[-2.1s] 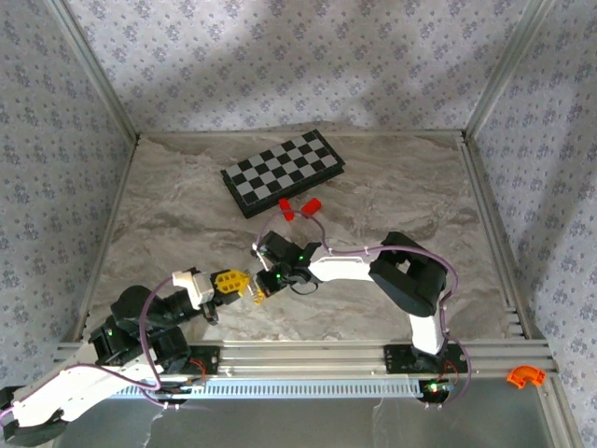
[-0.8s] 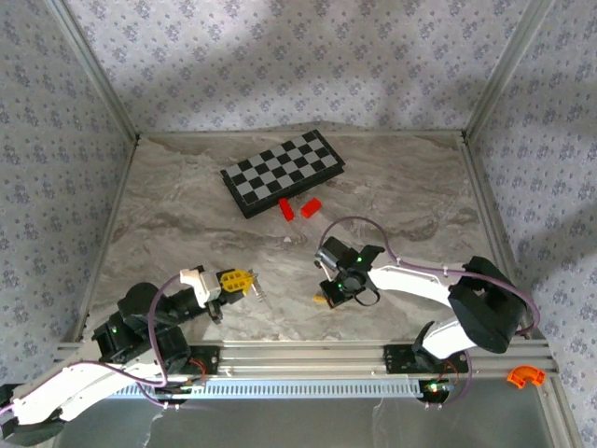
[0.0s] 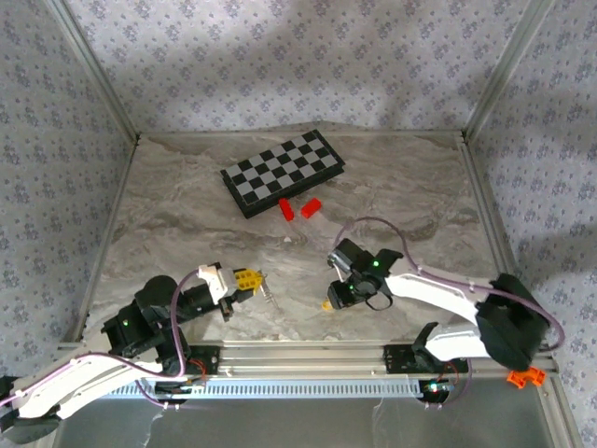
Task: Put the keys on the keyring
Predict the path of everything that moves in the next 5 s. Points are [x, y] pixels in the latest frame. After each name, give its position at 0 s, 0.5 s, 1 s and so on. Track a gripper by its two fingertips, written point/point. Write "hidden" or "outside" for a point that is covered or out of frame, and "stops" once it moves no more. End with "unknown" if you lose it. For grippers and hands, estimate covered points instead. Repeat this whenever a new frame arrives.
key with yellow tag: [328, 305] [329, 305] [330, 305] [331, 305] [333, 305] [340, 316] [341, 318] [341, 318] [341, 320] [343, 326] [348, 333]
robot's right gripper: [335, 301]/[346, 297] [339, 306]/[349, 303] [339, 305]/[345, 303] [341, 303]/[341, 303] [345, 307]/[345, 307] [350, 327]/[351, 327] [342, 322]/[354, 318] [346, 329]/[357, 326] [348, 323]/[349, 323] [356, 330]/[356, 330] [359, 334]/[359, 334]

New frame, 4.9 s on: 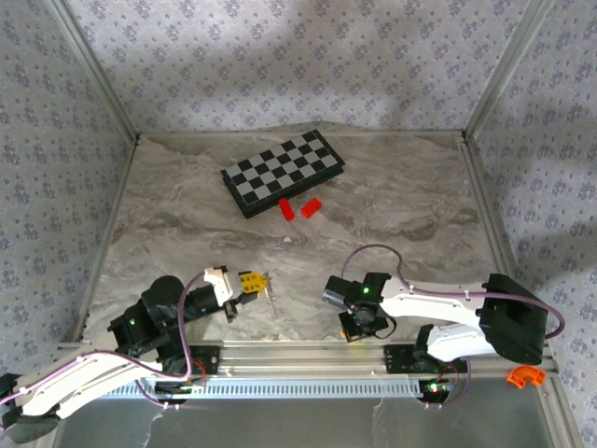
key with yellow tag: [348, 332] [350, 334] [348, 334] [348, 334] [345, 328] [329, 302] [326, 296] [313, 283] [326, 297] [317, 288] hidden
robot's right gripper: [359, 334]/[359, 334] [343, 327]/[358, 322] [353, 333]/[367, 330] [358, 337]/[364, 336] [359, 332]/[359, 332] [331, 293]/[332, 293] [324, 287]/[324, 287] [312, 275]/[312, 275] [323, 292]/[323, 292] [310, 278]/[310, 278] [308, 278]/[308, 278]

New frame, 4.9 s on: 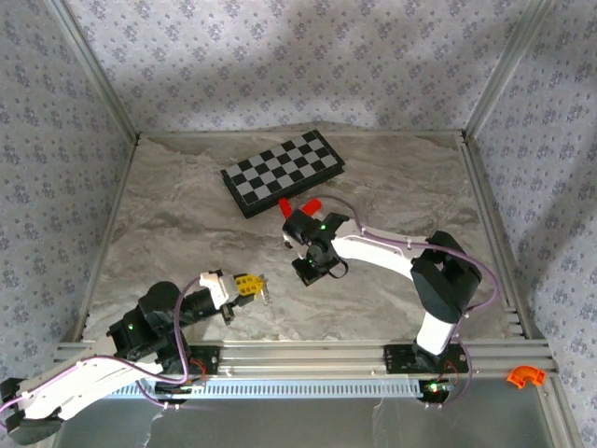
key with yellow tag: hidden hidden [327, 307] [327, 307] [327, 307] [327, 307] [327, 308] [327, 307] [336, 317] hidden hidden
robot's right gripper: [309, 278]/[309, 278] [322, 296]/[322, 296] [332, 307]/[332, 307] [338, 314]/[338, 314] [331, 313]/[342, 307] [335, 317]/[346, 313] [335, 315]/[340, 313] [338, 314]/[339, 314] [348, 318]/[348, 318] [359, 331]/[359, 331] [347, 324]/[358, 319]

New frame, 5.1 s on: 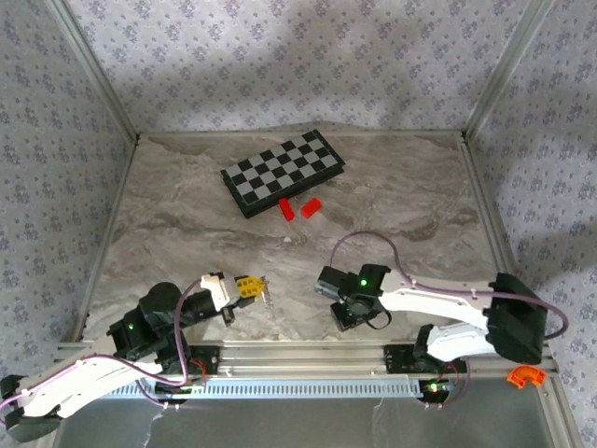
key with yellow tag: hidden [342, 323] [342, 323] [342, 323] [343, 323] [338, 311] [320, 293] [299, 277] [304, 285] [312, 296] [319, 305]
robot's right gripper: [344, 322]/[357, 315] [349, 327]/[366, 321] [350, 326]/[360, 323] [354, 327]/[358, 325] [353, 325]/[354, 324] [349, 311]/[349, 311] [309, 271]/[310, 271] [301, 269]/[302, 269] [305, 279]/[305, 279] [319, 297]/[319, 297] [329, 305]/[329, 305]

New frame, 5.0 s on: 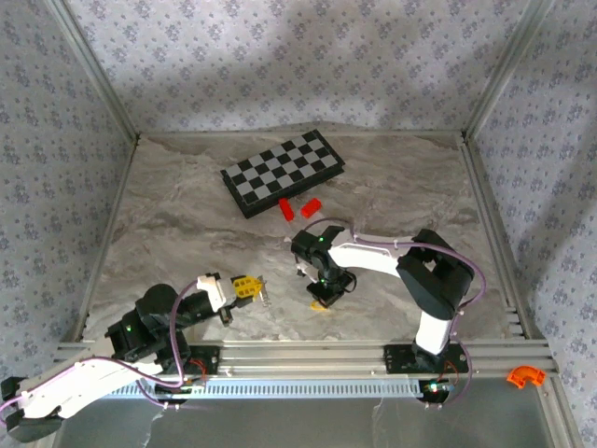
robot's right gripper: [329, 305]/[329, 305] [321, 305]/[329, 298] [330, 309]/[345, 305] [330, 305]/[342, 304] [329, 304]/[338, 304] [327, 304]/[333, 304] [327, 306]/[329, 306] [327, 301]/[327, 301] [339, 308]/[340, 308] [344, 312]/[344, 312] [343, 313]/[343, 313]

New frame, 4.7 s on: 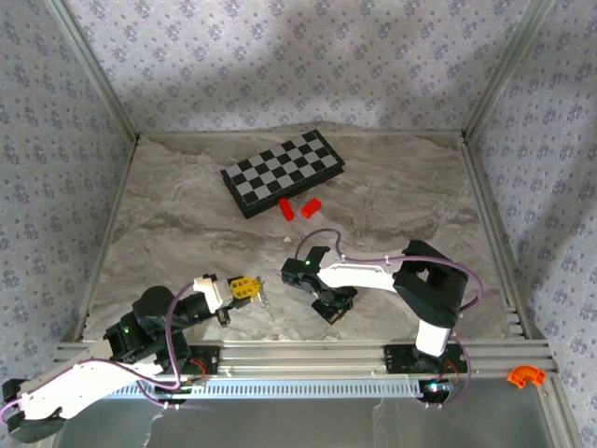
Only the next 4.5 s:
robot's right gripper: [344, 313]/[344, 313] [342, 314]/[343, 314] [340, 317]/[343, 314] [336, 319]/[346, 311] [336, 323]/[346, 315] [338, 321]/[346, 315] [341, 319]/[347, 315] [342, 318]/[346, 316] [337, 318]/[344, 312] [334, 314]/[344, 307]

